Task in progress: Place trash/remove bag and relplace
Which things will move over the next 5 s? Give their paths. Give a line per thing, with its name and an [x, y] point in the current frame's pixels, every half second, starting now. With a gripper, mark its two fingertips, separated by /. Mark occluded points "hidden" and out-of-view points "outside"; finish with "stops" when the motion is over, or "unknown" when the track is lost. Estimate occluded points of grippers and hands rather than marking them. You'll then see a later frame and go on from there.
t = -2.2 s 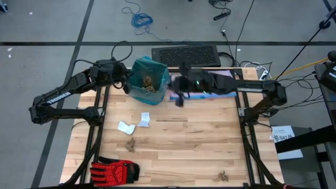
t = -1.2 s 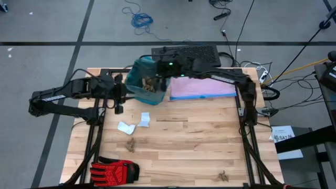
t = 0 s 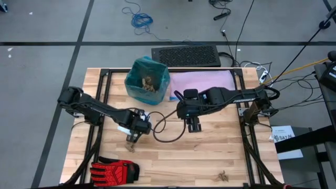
white paper slip: [144, 120] [147, 117] [148, 117] [148, 116] [152, 108] [157, 99] [159, 81] [158, 74] hidden hidden hidden
robot's left gripper: [140, 125]/[139, 128] [143, 119]/[143, 121] [142, 120]/[142, 120] [144, 116]/[143, 121] [144, 118]/[144, 118] [152, 115]/[152, 115] [150, 86]/[150, 86] [151, 80]/[152, 82] [150, 77]/[150, 79] [145, 84]/[145, 84] [138, 93]/[138, 93]
robot's right gripper: [185, 118]/[184, 109] [184, 116]/[184, 108] [185, 119]/[184, 111] [185, 120]/[184, 111] [192, 122]/[191, 114] [214, 151]/[214, 145] [222, 182]/[223, 174] [224, 184]/[227, 175] [222, 174]/[222, 174] [197, 131]/[197, 131] [165, 86]/[165, 86]

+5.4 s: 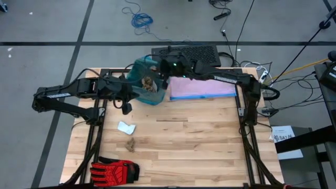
white paper slip: [126, 128] [126, 128] [126, 128] [128, 128] [132, 130] [140, 130] [145, 127] [144, 126] [144, 126] [143, 125] [142, 123]
crumpled brown paper: [154, 69] [151, 78] [150, 83] stops
robot's left gripper: [138, 95]/[138, 95] [135, 91]/[135, 91] [129, 102]/[129, 102] [127, 121]/[127, 121] [126, 127]/[126, 127] [142, 130]/[142, 130] [146, 119]/[146, 119] [136, 104]/[136, 104] [134, 102]/[134, 102] [134, 101]/[134, 101] [132, 100]/[132, 100]
robot's right gripper: [153, 71]/[153, 69] [148, 74]/[150, 65] [154, 97]/[152, 88] [162, 114]/[158, 106] [164, 119]/[160, 111] [175, 125]/[171, 118] [170, 137]/[166, 131] [151, 134]/[149, 127] [148, 135]/[148, 128] [145, 127]/[145, 127] [142, 129]/[142, 128]

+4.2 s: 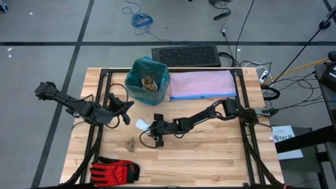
white paper slip: [144, 126] [143, 124] [141, 123] [140, 121] [135, 129] [134, 98] [144, 77] [148, 82] [152, 85] stops
crumpled brown paper: [150, 83] [150, 83] [150, 83] [150, 83] [150, 83] [150, 83] hidden hidden [153, 89] stops
robot's left gripper: [134, 102]/[134, 102] [133, 101]/[133, 101] [131, 99]/[131, 99] [131, 100]/[131, 100] [132, 101]/[132, 101] [132, 102]/[132, 102] [133, 107]/[133, 107] [133, 115]/[133, 119] [130, 134]/[130, 139] [127, 145]/[126, 149] [132, 142]/[132, 142]
robot's right gripper: [148, 134]/[148, 128] [143, 130]/[143, 130] [144, 129]/[144, 126] [144, 122]/[145, 119] [140, 128]/[140, 128] [140, 98]/[140, 98] [150, 80]/[150, 79] [152, 87]/[153, 79] [164, 92]/[166, 84] [167, 103]/[168, 94] [172, 109]/[171, 101]

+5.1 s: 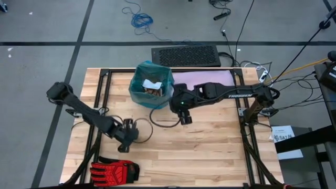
teal trash bag: [151, 85] [151, 85] [151, 85] [151, 85] [151, 85] [153, 86] [157, 92] [161, 109] [162, 114] stops
gray trash bin: [152, 87] [152, 87] [152, 87] [152, 87] [152, 87] [153, 88] [157, 94] [161, 111] [162, 115] stops
white paper slip: [152, 85] [152, 85] [152, 85] [151, 85] [150, 85] [151, 86] [156, 91] [158, 110] [159, 115] stops
crumpled brown paper: [153, 89] [153, 89] [153, 89] [153, 89] [153, 89] [155, 91] [159, 96] [162, 116] [163, 122] stops
crumpled brown paper: hidden [150, 101] [156, 82] [159, 84] [159, 84] [160, 85] [164, 89] [166, 106] [167, 111] stops
robot's left gripper: [135, 137]/[135, 138] [152, 96]/[152, 96] [154, 80]/[155, 81] [154, 75]/[156, 81] [136, 59]/[139, 62] [139, 53]/[139, 54] [147, 72]/[147, 72] [152, 93]/[152, 93] [148, 90]/[148, 90] [148, 86]/[148, 86] [150, 84]/[150, 84]
robot's right gripper: [174, 112]/[173, 103] [176, 114]/[175, 106] [177, 106]/[176, 98] [176, 98]/[176, 90] [185, 98]/[185, 92] [181, 96]/[181, 93] [179, 93]/[179, 93] [178, 108]/[178, 108] [187, 116]/[187, 116] [191, 138]/[191, 138] [178, 143]/[178, 142]

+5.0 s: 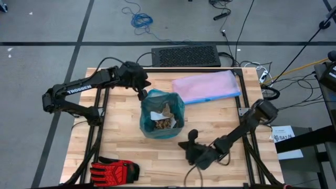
teal trash bag: [162, 114] [162, 113] [162, 110] [162, 110] [162, 110] [162, 109] [162, 110] [161, 109] [159, 104] [158, 99] [157, 94]
gray trash bin: [162, 115] [162, 114] [162, 112] [162, 112] [162, 112] [162, 111] [162, 112] [161, 112] [160, 108] [159, 105] [158, 101]
white paper slip: [172, 122] [172, 120] [172, 115] [172, 115] [172, 114] [172, 114] [172, 114] [172, 115] hidden hidden hidden
white paper slip: [159, 115] [159, 114] [158, 112] [158, 112] [158, 112] [158, 111] [158, 112] [158, 112] [156, 108] [154, 106] hidden
crumpled brown paper: [167, 111] [166, 109] [165, 106] [165, 105] [165, 104] [165, 104] [165, 105] [164, 104] [161, 99] [159, 96] [157, 92]
robot's left gripper: [150, 84]/[150, 84] [150, 85]/[150, 85] [152, 90]/[152, 90] [152, 90]/[152, 90] [152, 90]/[152, 90] [152, 90]/[152, 90] [151, 93]/[151, 93] [146, 94]/[146, 94] [149, 115]/[148, 117] [162, 104]/[162, 115] [161, 98]/[163, 106]
robot's right gripper: [178, 143]/[178, 142] [170, 140]/[170, 138] [171, 135]/[171, 135] [172, 133]/[172, 133] [172, 127]/[173, 124] [172, 127]/[172, 127] [168, 131]/[168, 131] [167, 116]/[167, 116] [166, 101]/[166, 101] stops

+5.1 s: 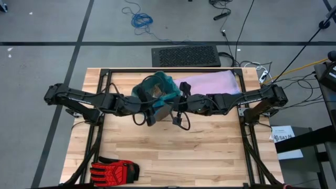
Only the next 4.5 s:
teal trash bag: [156, 92] [156, 92] [156, 93] [156, 94] [156, 95] [156, 94] [156, 93] [156, 93] [154, 93] [153, 100]
gray trash bin: [158, 100] [158, 100] [158, 100] [158, 100] [158, 100] [158, 100] [158, 100] [158, 100] [156, 100] [154, 106]
crumpled brown paper: [157, 91] [156, 92] [156, 92] [158, 92] [158, 92] [158, 92] [158, 92] [158, 92] [156, 92] [156, 99]
robot's left gripper: [160, 99]/[163, 105] [157, 101]/[157, 101] [155, 102]/[156, 103] [154, 100]/[154, 100] [155, 107]/[156, 111] [158, 104]/[160, 115] [157, 102]/[158, 104] [156, 103]/[156, 103] [157, 105]/[157, 105] [154, 117]/[154, 117]
robot's right gripper: [164, 101]/[164, 101] [167, 99]/[167, 99] [167, 98]/[167, 98] [167, 96]/[167, 95] [169, 92]/[170, 89] [174, 96]/[177, 90] [181, 104]/[183, 97] [179, 102]/[184, 95] [175, 100]/[178, 94] [176, 109]/[176, 109]

